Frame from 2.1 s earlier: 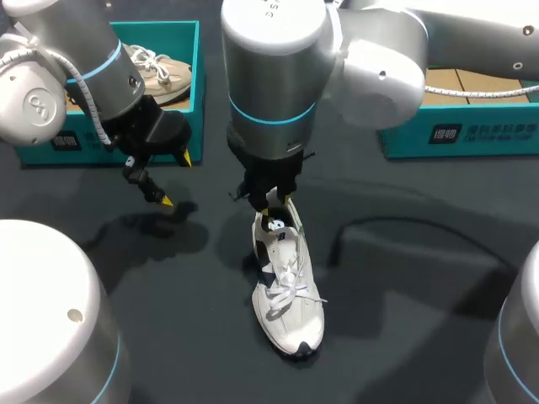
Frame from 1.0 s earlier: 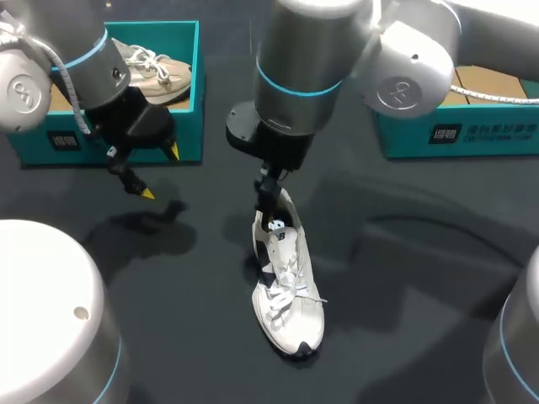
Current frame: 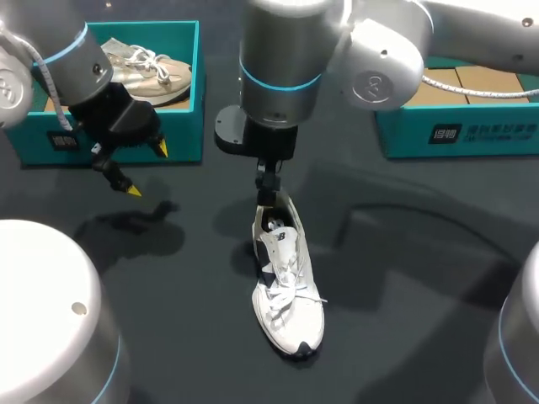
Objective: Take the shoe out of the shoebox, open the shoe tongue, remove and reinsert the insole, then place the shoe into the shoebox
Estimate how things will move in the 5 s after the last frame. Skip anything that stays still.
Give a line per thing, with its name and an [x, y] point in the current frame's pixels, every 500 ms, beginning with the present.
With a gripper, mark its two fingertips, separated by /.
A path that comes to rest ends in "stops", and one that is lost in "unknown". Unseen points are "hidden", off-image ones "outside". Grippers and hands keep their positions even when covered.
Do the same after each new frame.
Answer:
white sneaker: [286, 276] [286, 276] [286, 276] [286, 276] [286, 276] [289, 274] [297, 263] [297, 247] [296, 231] [326, 200] [357, 160]
robot's right gripper: [265, 207]/[270, 167] [268, 209]/[271, 171] [272, 217]/[271, 178] [274, 217]/[271, 185] [276, 219]/[274, 193] [274, 219]/[272, 200] [273, 213]/[272, 207] [284, 187]/[283, 181] [289, 171]/[289, 166] [325, 134]/[325, 128] [339, 122]/[339, 117]

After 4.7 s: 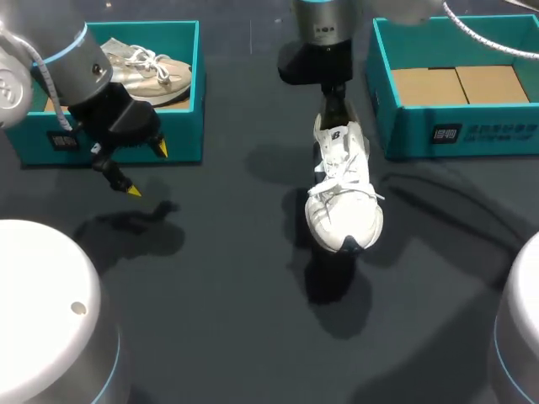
white sneaker: [343, 180] [366, 147] [384, 119] [391, 109] [431, 88] [470, 66] [487, 52] [498, 47] [513, 43] [505, 43] [496, 40]
robot's right gripper: [337, 122]/[338, 116] [347, 113]/[347, 107] [392, 62]/[394, 56] [397, 53]/[399, 48] [448, 6]/[449, 0] [461, 3]/outside outside outside outside outside outside

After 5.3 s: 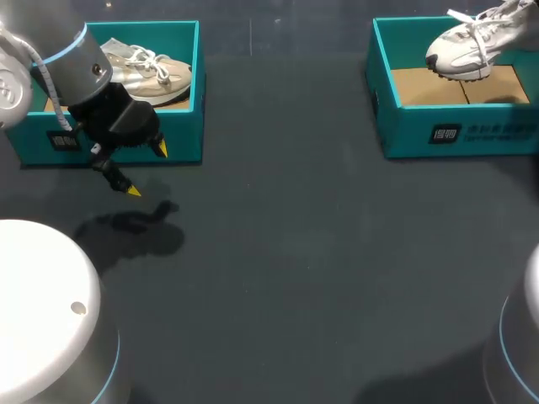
white sneaker: [490, 38] [490, 42] [487, 44] [485, 45] [480, 58] [479, 66] [476, 79] [473, 90] [471, 96] [469, 100] [468, 102]
robot's right gripper: outside outside outside outside outside outside outside outside [537, 95]/outside [532, 104]/[537, 104] [527, 110]/[533, 109]

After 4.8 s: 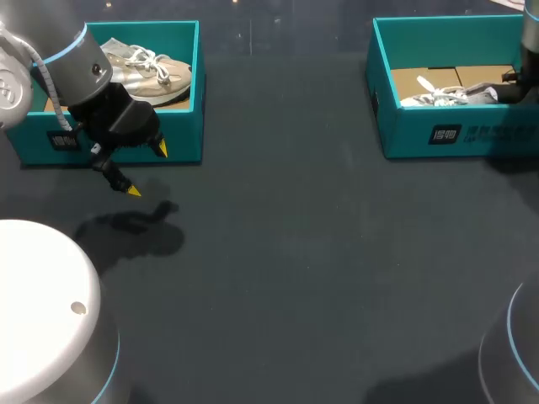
robot's left gripper: [160, 159]/[137, 194] [160, 159]/[137, 194] [160, 159]/[137, 194] [160, 159]/[137, 194] [160, 159]/[137, 194] [160, 159]/[137, 194] [160, 159]/[137, 194] [160, 159]/[137, 194] [160, 159]/[137, 194] [137, 132]/[107, 165] [96, 72]/[62, 102]
robot's right gripper: [529, 109]/[535, 108] [526, 112]/[532, 111] [519, 111]/[533, 111] [510, 108]/outside [504, 96]/outside [509, 72]/outside [517, 63]/outside [521, 65]/outside stops

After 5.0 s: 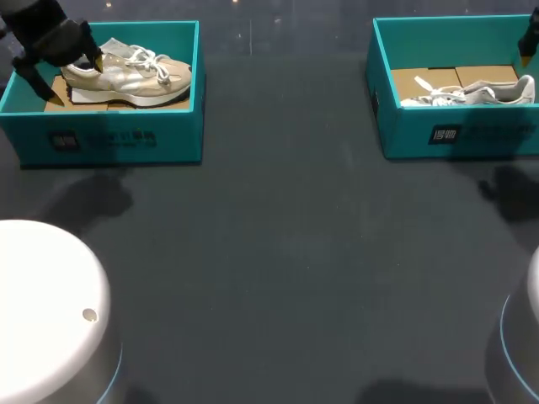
robot's left gripper: [96, 72]/[62, 102] [92, 36]/[57, 61] [84, 37]/[45, 51] [82, 29]/[43, 39] [73, 37]/[34, 42] [72, 49]/[39, 51] [77, 60]/[45, 61] [79, 67]/[50, 68] [81, 72]/[55, 72] [82, 75]/[58, 75] [68, 72]/[62, 72]

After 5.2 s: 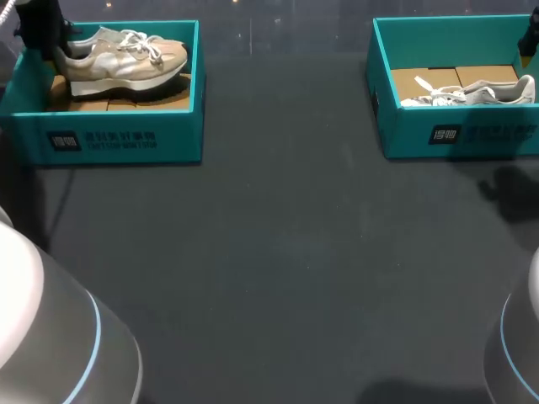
beige sneaker: [120, 62] [109, 33] [101, 9] [102, 5] [106, 4] [123, 19] [165, 84] [189, 126] [231, 182] [264, 197] [276, 211]
robot's left gripper: [65, 69]/[58, 69] [50, 44]/[43, 45] [43, 20]/[36, 20] [39, 6]/[31, 6] [39, 2]/[32, 2] [45, 17]/[37, 16] [88, 91]/[79, 89] [90, 107]/[81, 105] [149, 173]/[140, 170] [173, 178]/[165, 175] [202, 204]/[193, 202]

